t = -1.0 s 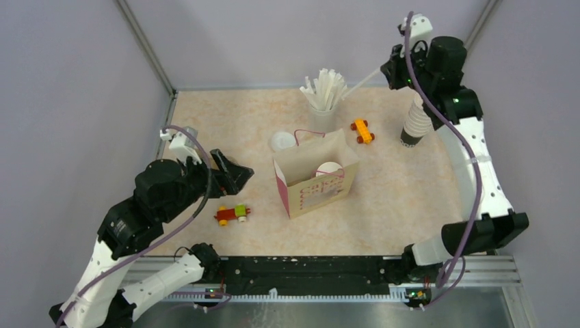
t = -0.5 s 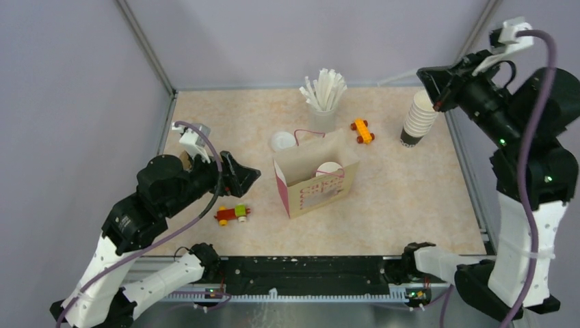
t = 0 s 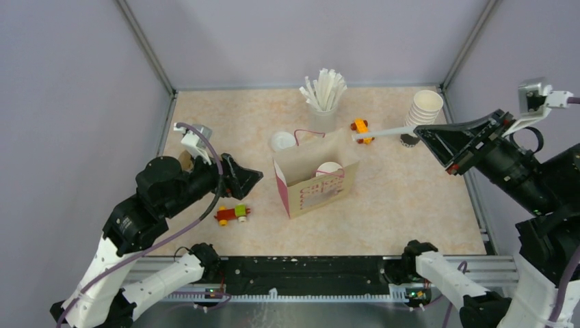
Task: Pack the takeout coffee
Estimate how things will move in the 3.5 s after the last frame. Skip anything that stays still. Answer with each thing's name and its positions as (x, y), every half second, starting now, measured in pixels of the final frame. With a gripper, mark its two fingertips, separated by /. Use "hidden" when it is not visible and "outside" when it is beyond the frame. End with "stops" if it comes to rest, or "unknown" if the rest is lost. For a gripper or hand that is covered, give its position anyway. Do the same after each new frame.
white wrapped straw: (386, 133) (378, 136) (369, 137) (359, 143) (342, 149) (306, 178) stops
robot's left gripper: (239, 165)/(263, 172) (239, 163)/(263, 170) (236, 165)/(260, 171) (232, 165)/(256, 172) (233, 167)/(257, 173) (227, 165)/(253, 172) (219, 147)/(245, 158) (220, 157)/(246, 168)
robot's right gripper: (414, 124)/(414, 124) (388, 126)/(388, 126) (391, 117)/(391, 117) (376, 126)/(376, 126) (352, 124)/(352, 124) (293, 143)/(308, 135) (357, 130)/(382, 127) (385, 157)/(408, 159)

